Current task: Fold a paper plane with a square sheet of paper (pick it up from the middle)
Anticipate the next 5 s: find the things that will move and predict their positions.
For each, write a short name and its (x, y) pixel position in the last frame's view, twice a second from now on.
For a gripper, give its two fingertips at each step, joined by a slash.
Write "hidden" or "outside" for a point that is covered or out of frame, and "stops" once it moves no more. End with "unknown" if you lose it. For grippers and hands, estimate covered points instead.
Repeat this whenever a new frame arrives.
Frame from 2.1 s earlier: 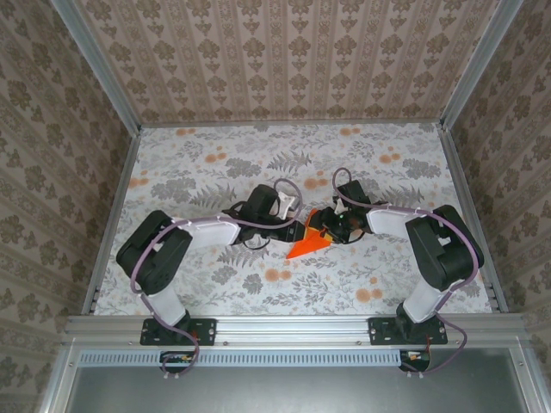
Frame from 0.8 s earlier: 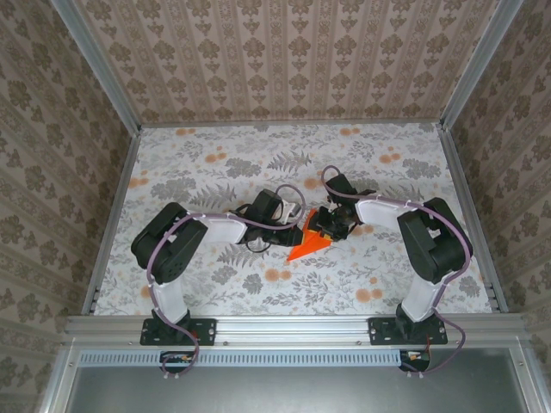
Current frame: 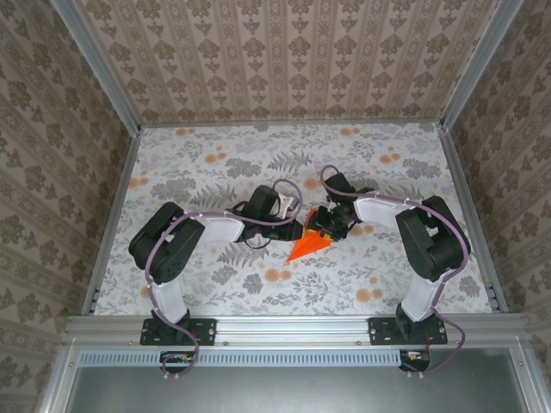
robot's right gripper: (312, 232)/(323, 238) (312, 233)/(323, 239) (312, 234)/(323, 239) (312, 234)/(323, 239) (312, 234)/(323, 239) (312, 232)/(324, 238) (313, 225)/(315, 226) (307, 231)/(307, 232) (308, 233)/(308, 233) (312, 227)/(312, 227) (316, 225)/(316, 225)

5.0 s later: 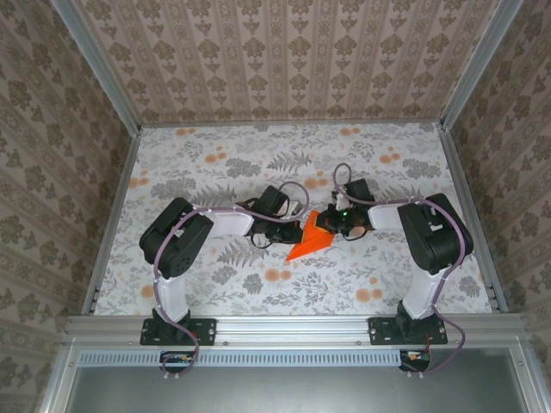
robot's left gripper: (300, 241)/(300, 241) (300, 241)/(300, 241) (300, 241)/(300, 241) (299, 239)/(299, 239) (309, 236)/(310, 235) (303, 244)/(304, 244) (302, 244)/(302, 244) stops
robot's right gripper: (315, 225)/(315, 225) (330, 209)/(330, 209) (310, 226)/(310, 226) (312, 230)/(312, 230) (311, 230)/(311, 230) (311, 230)/(311, 230) (312, 229)/(312, 229) (307, 236)/(307, 236) stops

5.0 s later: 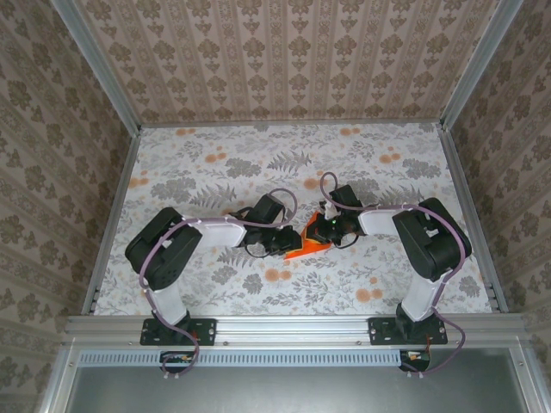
robot's left gripper: (297, 249)/(301, 248) (295, 252)/(298, 251) (288, 256)/(291, 255) (292, 244)/(292, 244) (294, 250)/(294, 250) (294, 250)/(294, 250) (293, 251)/(293, 251) (293, 251)/(293, 251) (293, 251)/(293, 251) (290, 255)/(290, 254) (287, 260)/(287, 260)
robot's right gripper: (306, 238)/(306, 239) (306, 239)/(307, 239) (307, 239)/(307, 239) (307, 239)/(307, 239) (307, 239)/(307, 239) (302, 238)/(303, 239) (304, 240)/(305, 240) (331, 215)/(331, 216) (300, 237)/(301, 238) stops

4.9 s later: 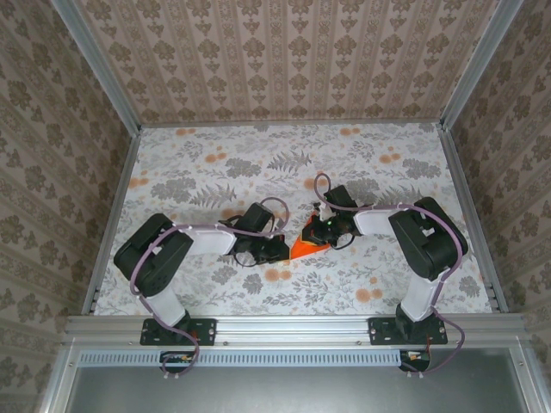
orange folded paper: (317, 234) (317, 234) (317, 234) (317, 234) (317, 234) (314, 232) (311, 230) (309, 219) (295, 191) (290, 186) (288, 188)
robot's left gripper: (288, 259)/(288, 259) (281, 261)/(283, 261) (276, 231)/(293, 228) (293, 224)/(307, 224) (304, 229)/(307, 229) (299, 224)/(300, 224) (298, 223)/(299, 223) (277, 215)/(289, 211) (277, 215)/(291, 204) (285, 202)/(292, 194) (282, 197)/(283, 196)
robot's right gripper: (302, 240)/(302, 241) (301, 238)/(303, 239) (311, 217)/(322, 225) (320, 224)/(332, 235) (321, 222)/(332, 235) (315, 224)/(324, 234) (309, 227)/(314, 232) (308, 218)/(308, 218) (296, 185)/(296, 186) (291, 183)/(291, 184) (295, 184)/(297, 190)

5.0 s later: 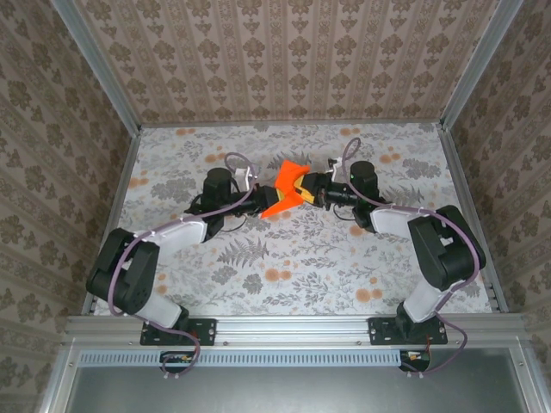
orange folded paper: (288, 188) (251, 195) (261, 215) (264, 217) (267, 218) (273, 221) (279, 223) stops
robot's left gripper: (282, 197)/(283, 196) (251, 201)/(254, 201) (249, 215)/(257, 219) (245, 211)/(272, 212) (209, 226)/(236, 215) (213, 226)/(238, 213) (224, 226)/(248, 213) (240, 230)/(262, 217) (255, 235)/(271, 222) (265, 237)/(278, 225) (270, 236)/(279, 227)
robot's right gripper: (295, 184)/(297, 190) (316, 189)/(331, 199) (328, 198)/(346, 209) (319, 209)/(335, 218) (255, 231)/(266, 233) (268, 238)/(279, 237) (279, 238)/(293, 237) (278, 230)/(294, 232) (278, 231)/(290, 234) (283, 230)/(294, 234) (285, 228)/(294, 233)

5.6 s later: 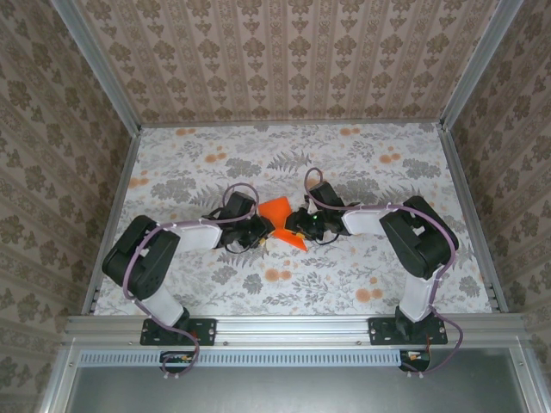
robot's left gripper: (266, 237)/(272, 231) (270, 232)/(274, 227) (274, 226)/(275, 225) (276, 223)/(276, 222) (276, 223)/(276, 222) (276, 223)/(276, 223) (276, 223)/(278, 222) (259, 217)/(267, 206) (250, 223)/(260, 210) (259, 223)/(267, 214) (271, 225)/(278, 218)
robot's right gripper: (286, 228)/(294, 232) (286, 228)/(294, 232) (285, 226)/(295, 232) (290, 227)/(305, 221) (284, 244)/(295, 232) (285, 238)/(292, 230) (286, 236)/(289, 233) (286, 236)/(286, 236) (287, 234)/(287, 234) (286, 231)/(286, 231) (282, 233)/(282, 233)

